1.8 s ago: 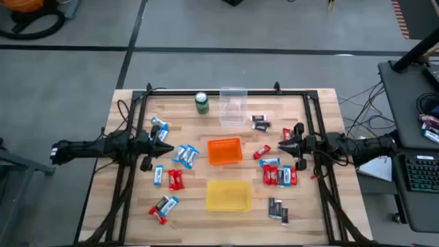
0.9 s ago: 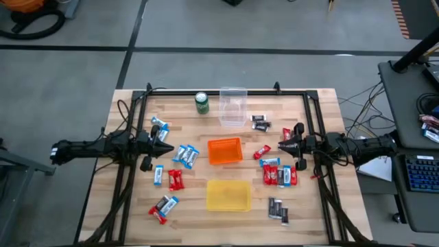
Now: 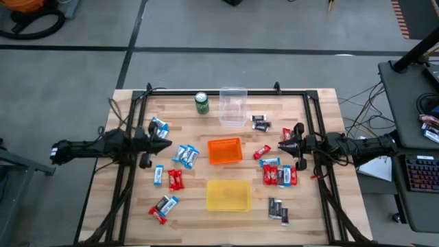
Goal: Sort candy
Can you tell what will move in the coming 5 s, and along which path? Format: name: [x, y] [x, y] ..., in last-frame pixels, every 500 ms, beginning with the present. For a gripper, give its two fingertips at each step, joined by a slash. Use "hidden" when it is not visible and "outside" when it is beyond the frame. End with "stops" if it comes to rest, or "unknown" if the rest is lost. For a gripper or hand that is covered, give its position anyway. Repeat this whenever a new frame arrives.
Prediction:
red candy bar: [261, 152] [261, 152] [261, 152] [261, 152] [261, 152] [261, 152] [261, 152] [262, 151] [260, 148] [248, 139] [235, 141]
robot's left gripper: [172, 143]/[172, 144] [168, 134]/[168, 134] [173, 135]/[173, 135] [173, 128]/[173, 129] [173, 123]/[173, 124] [175, 128]/[175, 129] [175, 129]/[175, 129] [176, 132]/[176, 133] [178, 133]/[178, 133] [181, 134]/[181, 134] [184, 135]/[184, 136]
robot's right gripper: [277, 148]/[276, 145] [278, 146]/[278, 143] [277, 138]/[277, 136] [273, 137]/[274, 135] [269, 140]/[271, 135] [267, 145]/[269, 137] [266, 153]/[267, 146] [266, 150]/[267, 145] [264, 147]/[264, 147] [248, 138]/[248, 138] [235, 142]/[235, 142]

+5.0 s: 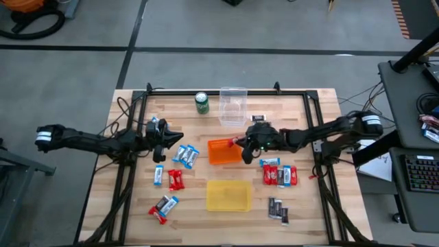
red candy bar: [235, 141] [228, 143] [222, 150] stops
blue and white candy bar: [180, 153] [180, 153] [180, 153] [180, 153] [180, 153] hidden [180, 153] hidden hidden hidden [196, 156]
robot's left gripper: [184, 135]/[184, 136] [184, 135]/[184, 135] [186, 135]/[186, 135] [187, 136]/[187, 136] [187, 136]/[187, 137] [189, 142]/[189, 142] [180, 147]/[180, 147] [178, 152]/[180, 158] [177, 153]/[180, 158] [178, 155]/[178, 155] [200, 161]/[200, 161]
robot's right gripper: [235, 142]/[235, 142] [229, 145]/[229, 145] [228, 147]/[230, 143] [229, 158]/[230, 152] [231, 173]/[232, 167] [236, 174]/[236, 168] [236, 171]/[236, 165] [236, 171]/[237, 166] [236, 171]/[237, 165] [236, 171]/[237, 165] [242, 175]/[242, 169]

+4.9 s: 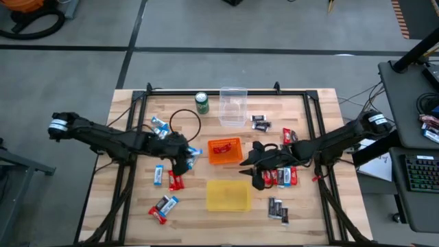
blue and white candy bar: [193, 153] [206, 169] [219, 185] [224, 191] stops
robot's left gripper: [194, 157]/[194, 157] [216, 180]/[216, 180] [223, 185]/[223, 187] [219, 182]/[219, 187] [207, 171]/[206, 177] [196, 153]/[196, 159] [194, 147]/[195, 153] stops
robot's right gripper: [240, 172]/[240, 166] [248, 186]/[248, 180] [256, 194]/[257, 189] [259, 189]/[260, 184] [264, 154]/[268, 151] [269, 134]/[272, 131] [282, 149]/[285, 145] [283, 150]/[285, 145] [281, 151]/[282, 146] [277, 146]/[277, 146] [250, 125]/[250, 125]

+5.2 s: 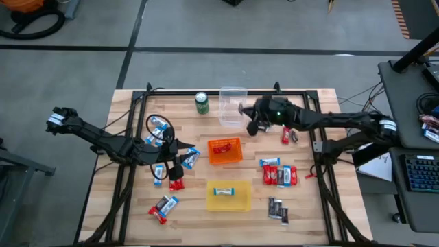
dark brown candy bar: [241, 108] [237, 100] [228, 105] stops
blue and white candy bar: [188, 156] [188, 156] [188, 156] [188, 156] [188, 156] [188, 156] [188, 156] [188, 155] [191, 155] [200, 158] [209, 167]
robot's left gripper: [195, 147]/[196, 152] [195, 147]/[196, 152] [193, 144]/[195, 149] [190, 145]/[192, 150] [182, 148]/[186, 156] [183, 151]/[187, 159] [183, 151]/[188, 159] [183, 152]/[187, 159] [185, 156]/[185, 156] [192, 155]/[192, 155] [214, 173]/[214, 173]
robot's right gripper: [241, 108]/[241, 108] [238, 97]/[238, 97] [231, 98]/[233, 96] [233, 104]/[236, 100] [238, 128]/[239, 123] [239, 144]/[241, 138] [240, 144]/[242, 139] [240, 145]/[242, 140] [240, 146]/[242, 141] [240, 146]/[242, 141] [243, 151]/[244, 146]

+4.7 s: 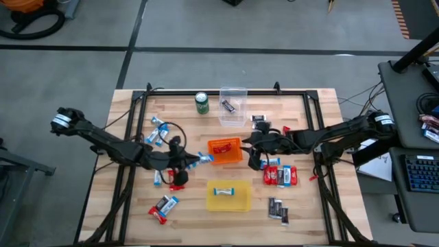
blue and white candy bar: [204, 159] [213, 172] [222, 184] [225, 187] stops
red candy bar: [274, 175] [274, 175] [274, 175] [274, 175] [274, 175] [274, 175] hidden hidden hidden hidden [235, 150]
robot's left gripper: [200, 159]/[200, 159] [221, 181]/[221, 181] [223, 185]/[223, 186] [217, 182]/[217, 183] [208, 182]/[208, 182] [204, 178]/[204, 178] [200, 176]/[200, 176] [199, 175]/[199, 176] [199, 175]/[199, 175] [200, 175]/[199, 175] [204, 174]/[204, 175]
robot's right gripper: [240, 147]/[242, 142] [245, 155]/[246, 150] [250, 164]/[252, 158] [270, 158]/[274, 153] [274, 164]/[277, 159] [274, 170]/[278, 167] [275, 178]/[282, 175] [270, 179]/[277, 175] [271, 178]/[273, 177] [271, 176]/[271, 176] [245, 155]/[245, 155]

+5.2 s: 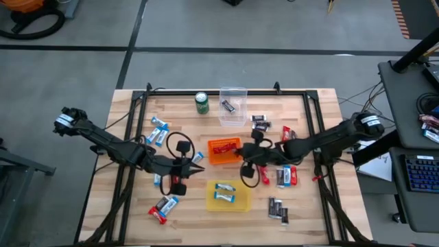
red candy bar: [235, 150] [229, 154] [226, 156] stops
blue and white candy bar: [162, 137] [162, 137] [162, 137] hidden hidden hidden hidden [182, 143] [199, 163] [210, 173] [214, 174]
robot's left gripper: [204, 169]/[204, 169] [197, 159]/[197, 160] [176, 155]/[177, 155] [161, 137]/[161, 137] [159, 135]/[164, 138] [157, 135]/[162, 137] [164, 136]/[164, 136] [188, 139]/[188, 139] [202, 165]/[202, 165] [215, 175]/[215, 175] [217, 175]/[217, 175]
robot's right gripper: [236, 151]/[236, 151] [234, 149]/[234, 147] [232, 150]/[234, 144] [231, 152]/[233, 147] [231, 153]/[233, 147] [231, 153]/[233, 148] [231, 155]/[233, 149] [230, 154]/[231, 149] [221, 165]/[221, 157] [221, 175]/[219, 165] [221, 176]/[220, 170]

